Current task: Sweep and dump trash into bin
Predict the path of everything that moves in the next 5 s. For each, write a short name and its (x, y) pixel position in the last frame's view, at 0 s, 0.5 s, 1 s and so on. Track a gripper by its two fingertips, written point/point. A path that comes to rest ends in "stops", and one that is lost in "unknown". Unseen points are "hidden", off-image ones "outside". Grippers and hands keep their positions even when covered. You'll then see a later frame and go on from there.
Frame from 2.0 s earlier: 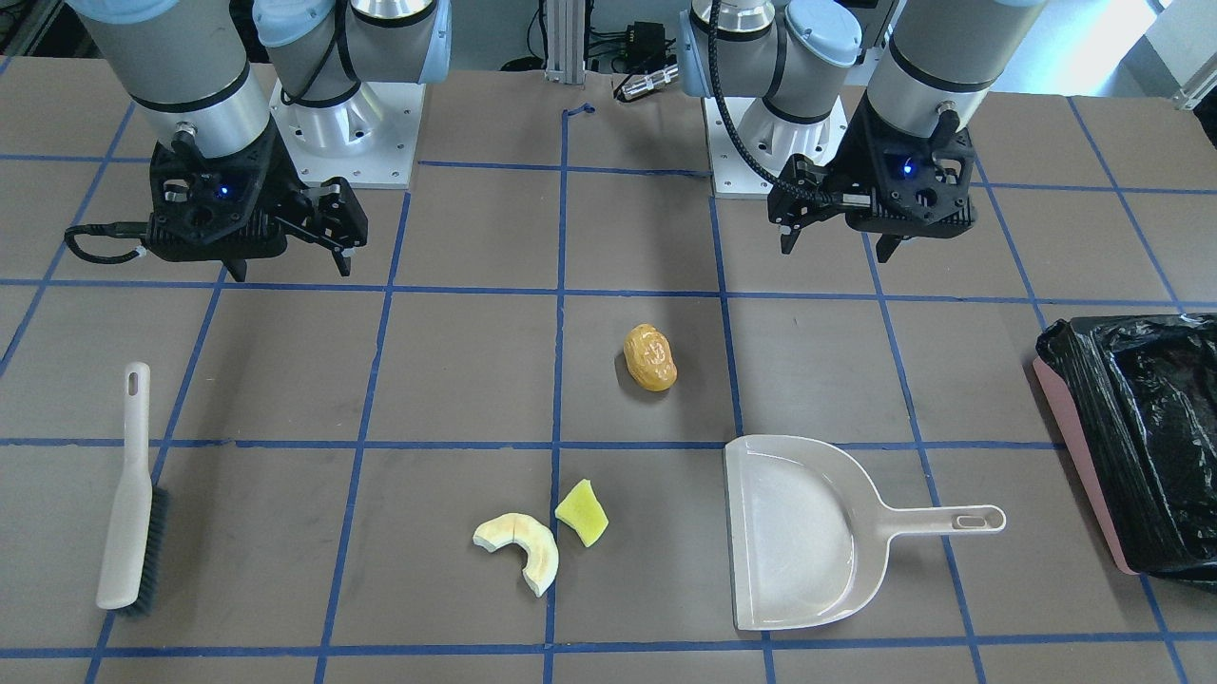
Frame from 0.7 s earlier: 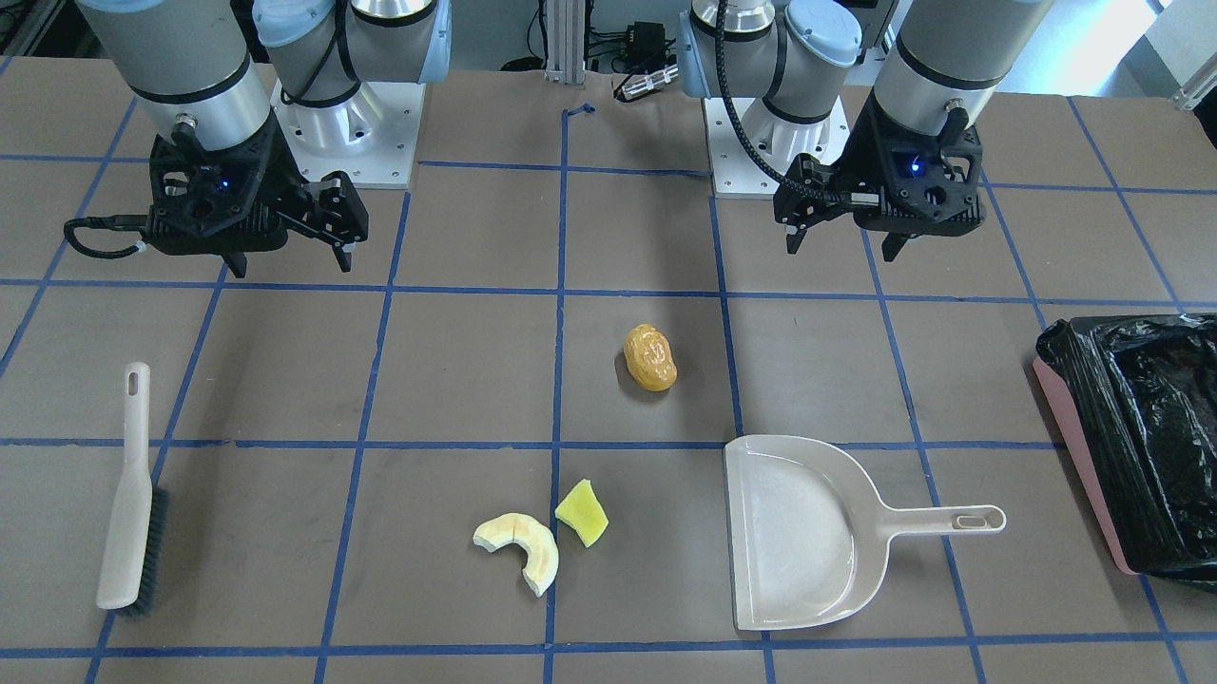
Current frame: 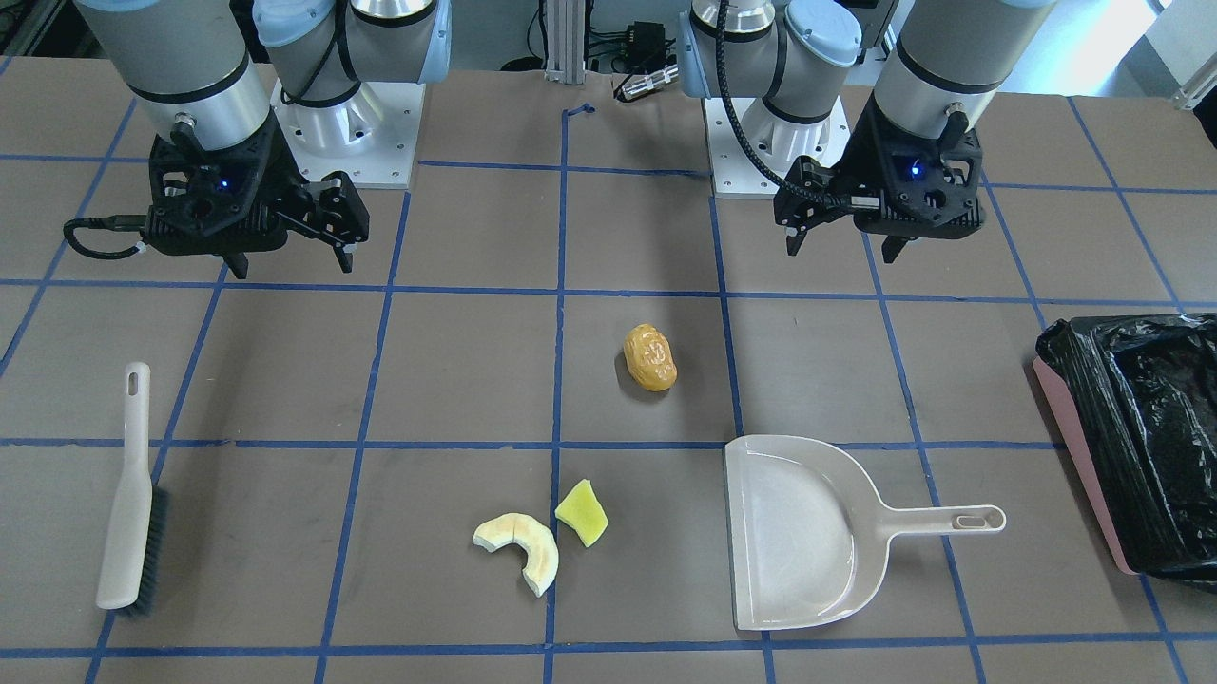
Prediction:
robot's left gripper: (881, 259)/(794, 252) (908, 268)/(823, 270) (966, 314)/(902, 354) (988, 360)/(955, 424) (964, 420)/(965, 498) (972, 466)/(994, 545) (960, 498)/(990, 573) (908, 500)/(922, 564) (910, 488)/(919, 551) (919, 498)/(929, 561) (919, 504)/(927, 557)
robot's right gripper: (346, 267)/(250, 272) (348, 268)/(253, 275) (290, 293)/(193, 307) (173, 341)/(75, 362) (141, 376)/(47, 394) (157, 379)/(69, 395) (177, 385)/(96, 398) (180, 390)/(100, 397) (177, 396)/(102, 398) (177, 400)/(116, 403) (177, 400)/(119, 406)

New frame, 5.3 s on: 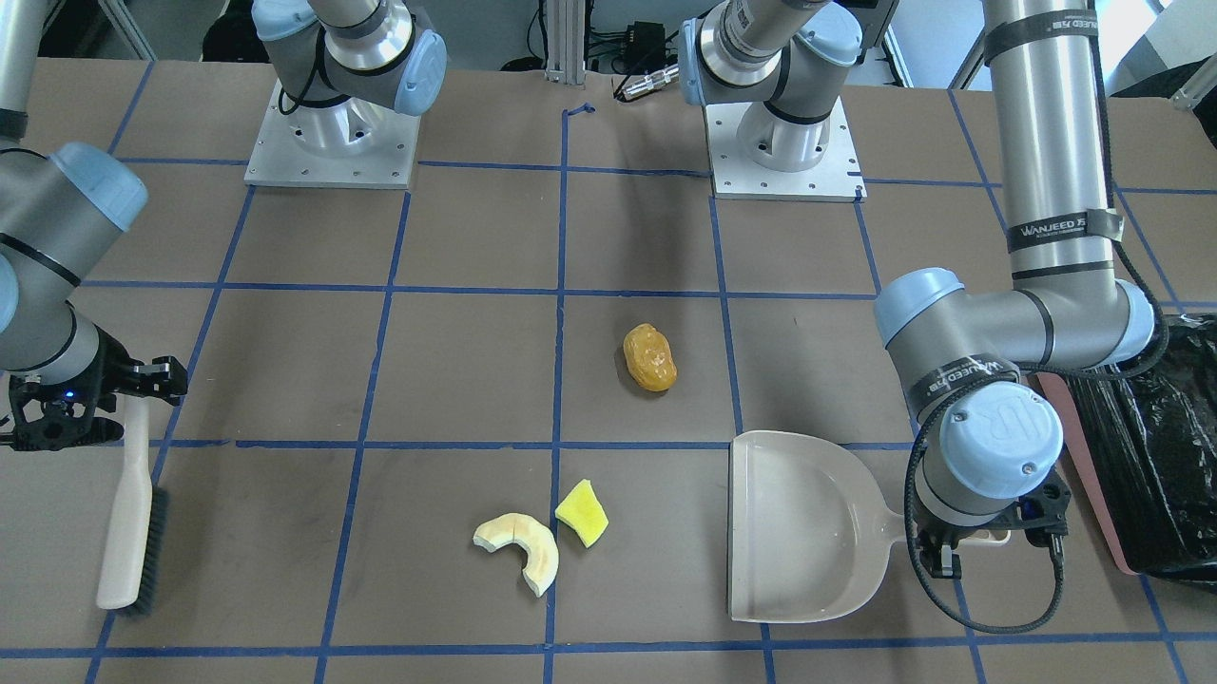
white hand brush: (133, 505) (134, 506) (136, 507) (137, 507) (193, 518) (255, 530) (350, 509) (445, 486) (503, 486) (561, 486) (554, 458)
white dustpan: (821, 528) (804, 541) (787, 554) (769, 567) (743, 559) (716, 549) (694, 552) (673, 555) (652, 544) (631, 533) (633, 535)
pale curved melon slice: (521, 545) (521, 545) (521, 545) (521, 545) (521, 545) (521, 545) (521, 545) (521, 545) (573, 549) (625, 552) (643, 556)
yellow sponge piece: (582, 511) (582, 511) (582, 511) (582, 511) (582, 511) (582, 511) (573, 511) (565, 511) (600, 507) (635, 503) (656, 507)
robot's left gripper: (920, 516)/(923, 543) (938, 521)/(943, 548) (943, 524)/(951, 553) (886, 535)/(893, 564) (836, 543)/(841, 572) (815, 528)/(818, 556) (791, 523)/(796, 551) (767, 520)/(772, 547) (745, 510)/(750, 537) (730, 504)/(734, 530) (726, 523)/(727, 551)
robot's right gripper: (175, 398)/(116, 404) (171, 399)/(119, 404) (165, 404)/(137, 407) (162, 406)/(139, 409) (181, 411)/(158, 414) (281, 422)/(258, 423) (385, 402)/(364, 402) (468, 386)/(448, 385) (527, 386)/(507, 384) (595, 390)/(576, 388) (605, 363)/(585, 360)

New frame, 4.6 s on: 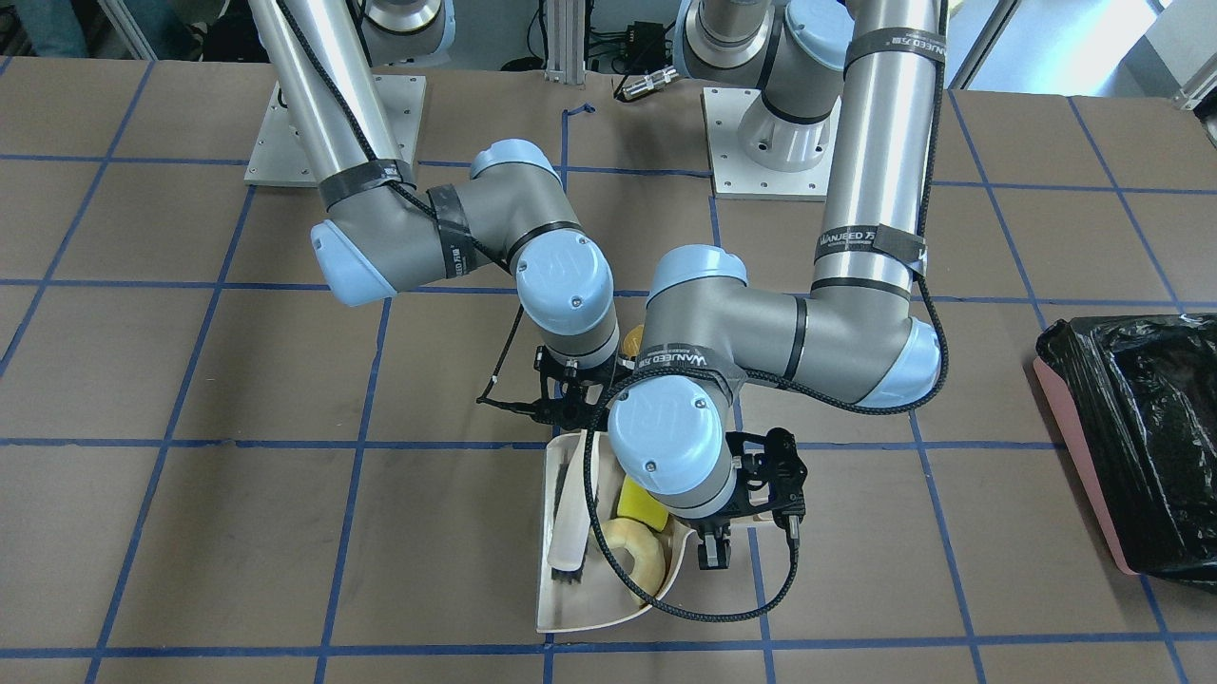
white hand brush: (574, 486) (548, 450) (532, 409) (523, 367) (513, 324) (521, 303) (541, 297) (557, 297) (566, 298) (593, 304) (618, 309)
white dustpan: (626, 530) (635, 537) (674, 515) (733, 474) (791, 434) (804, 393) (816, 379) (804, 379) (768, 380) (745, 376) (725, 372)
pale curved melon slice: (637, 553) (645, 557) (682, 536) (738, 498) (793, 460) (806, 417) (823, 399) (812, 398) (776, 399) (749, 396) (726, 394)
yellow sponge piece: (643, 502) (660, 508) (701, 488) (757, 450) (812, 412) (821, 375) (832, 358) (820, 356) (784, 357) (760, 354) (740, 352)
robot's left gripper: (723, 504)/(726, 531) (734, 525)/(734, 553) (771, 525)/(771, 553) (848, 512)/(852, 542) (914, 437)/(916, 466) (904, 376)/(905, 401) (903, 356)/(907, 377) (905, 341)/(913, 362) (854, 346)/(861, 367) (824, 344)/(828, 365) (806, 345)/(810, 366)
robot's right gripper: (606, 386)/(587, 384) (588, 350)/(569, 347) (525, 317)/(505, 315) (524, 276)/(504, 274) (532, 228)/(512, 226) (541, 213)/(523, 211) (566, 213)/(549, 211) (590, 217)/(573, 214) (595, 218)/(578, 215) (615, 216)/(598, 213) (660, 244)/(643, 241)

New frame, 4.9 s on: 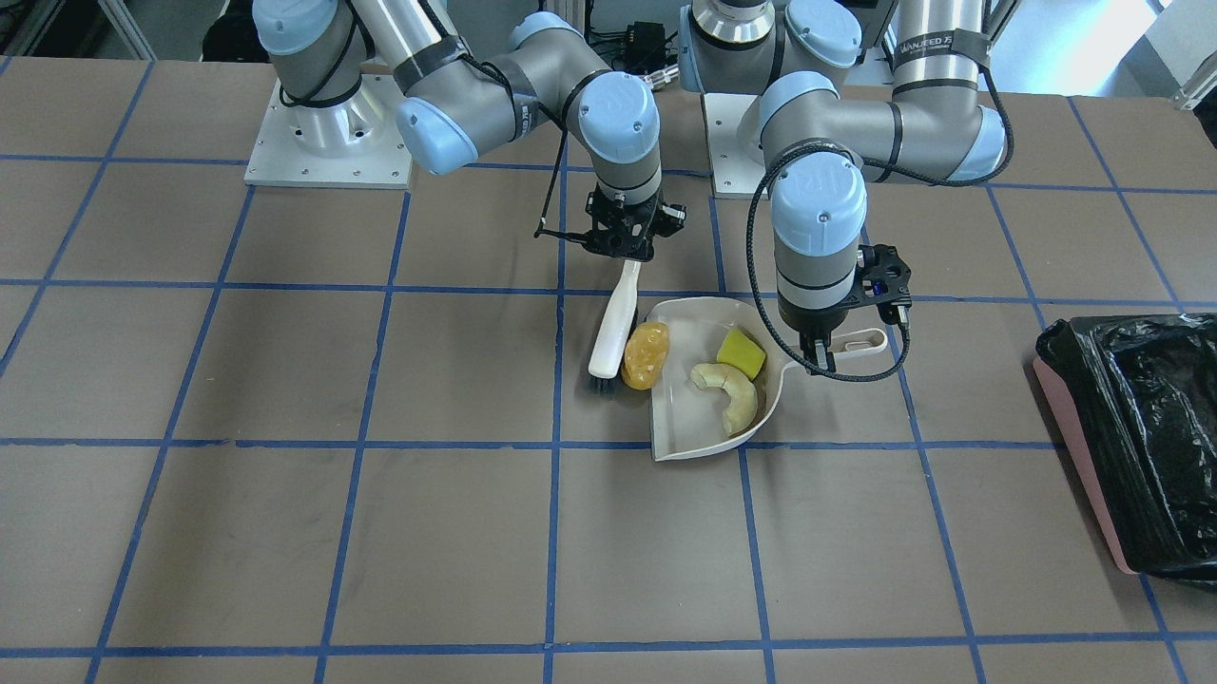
white hand brush: (616, 310) (625, 307) (631, 305) (571, 333) (511, 361) (429, 397) (327, 440) (224, 483) (189, 491) (164, 495) (160, 494)
white dustpan: (728, 372) (713, 370) (700, 369) (762, 383) (823, 396) (910, 405) (1022, 409) (1134, 412) (1179, 398) (1209, 388) hidden
orange-brown potato: (646, 355) (658, 363) (672, 371) (731, 382) (790, 394) (878, 402) (994, 407) (1109, 412) (1169, 396) (1209, 385) (1209, 383)
pale curved melon slice: (728, 393) (720, 395) (714, 398) (776, 415) (838, 433) (930, 445) (1051, 453) (1171, 462) hidden hidden hidden
yellow sponge piece: (742, 352) (733, 352) (727, 354) (787, 368) (846, 381) (935, 389) (1049, 392) (1162, 395) hidden hidden hidden
robot's left gripper: (809, 344)/(813, 366) (797, 347)/(801, 368) (792, 358)/(793, 379) (821, 373)/(821, 395) (910, 392)/(913, 416) (1013, 395)/(1019, 420) (1135, 397)/(1143, 423) outside outside outside outside
robot's right gripper: (649, 236)/(633, 233) (686, 254)/(669, 251) (662, 226)/(645, 222) (632, 205)/(614, 203) (564, 244)/(545, 242) (435, 299)/(414, 299) (303, 343)/(280, 343) (263, 365)/(240, 365) (218, 387)/(194, 386) (209, 389)/(186, 389) (186, 390)/(164, 389)

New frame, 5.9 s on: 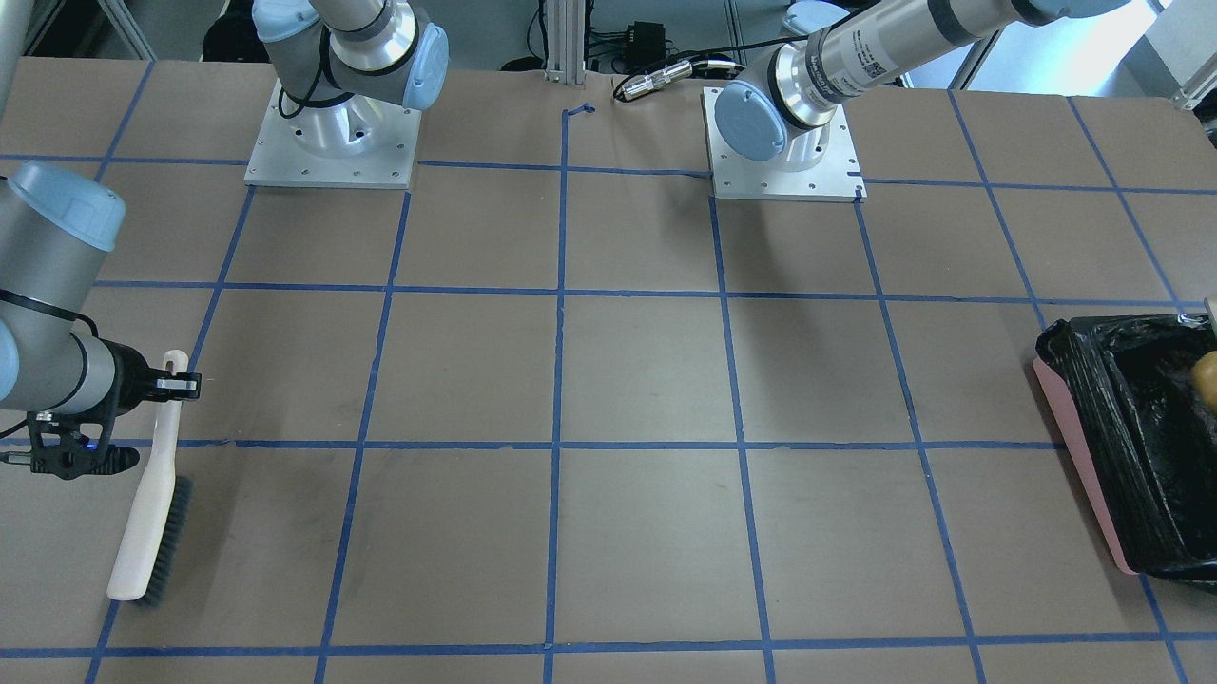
orange-brown potato: (1209, 380) (1188, 457) (1173, 509) stops
robot's right gripper: (190, 392)/(168, 391) (194, 390)/(172, 390) (190, 392)/(168, 391) (186, 392)/(164, 391) (196, 394)/(159, 392) (209, 393)/(137, 391) (209, 392)/(132, 389) (189, 389)/(107, 386) (194, 355)/(102, 353) (234, 293)/(145, 297) (254, 257)/(162, 260)

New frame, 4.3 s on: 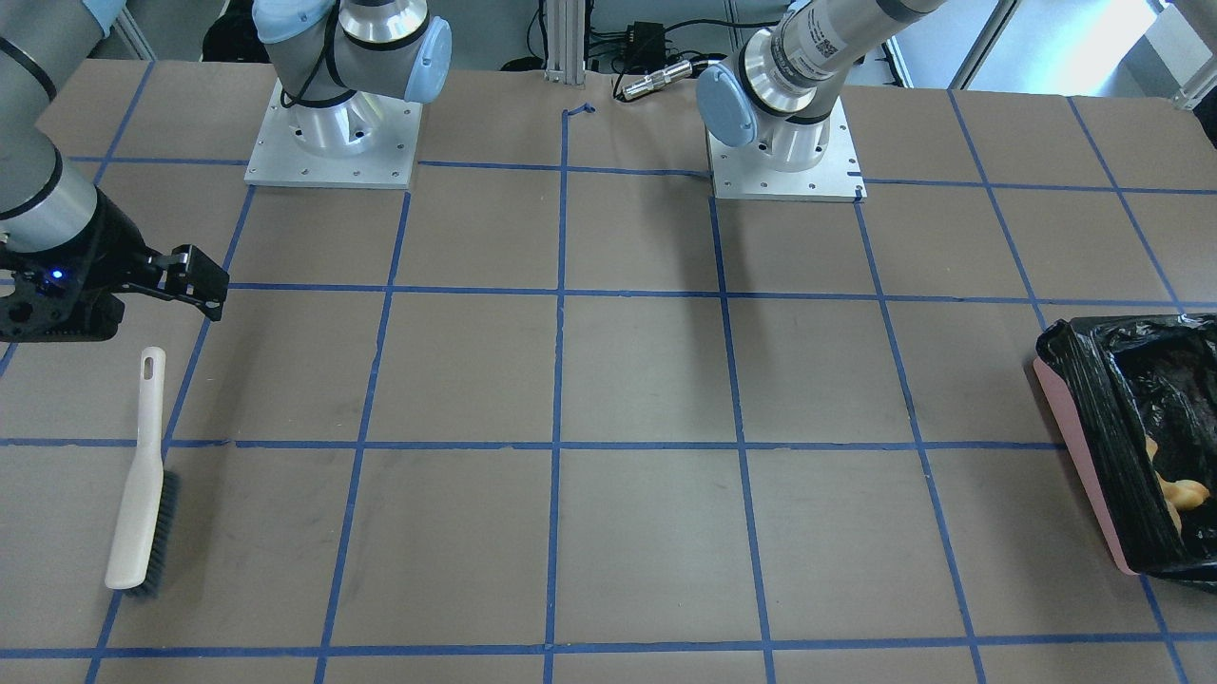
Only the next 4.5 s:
yellow sponge piece: hidden (1213, 365) hidden hidden hidden hidden (1211, 458) (1211, 458) hidden hidden
robot's left gripper: outside outside outside outside outside outside outside outside outside (1169, 542)/(1173, 574)
robot's right gripper: (218, 313)/(127, 314) (244, 267)/(155, 271) (294, 244)/(201, 244) (334, 231)/(241, 230) (346, 228)/(253, 227) (346, 227)/(253, 227) (344, 231)/(250, 231) stops

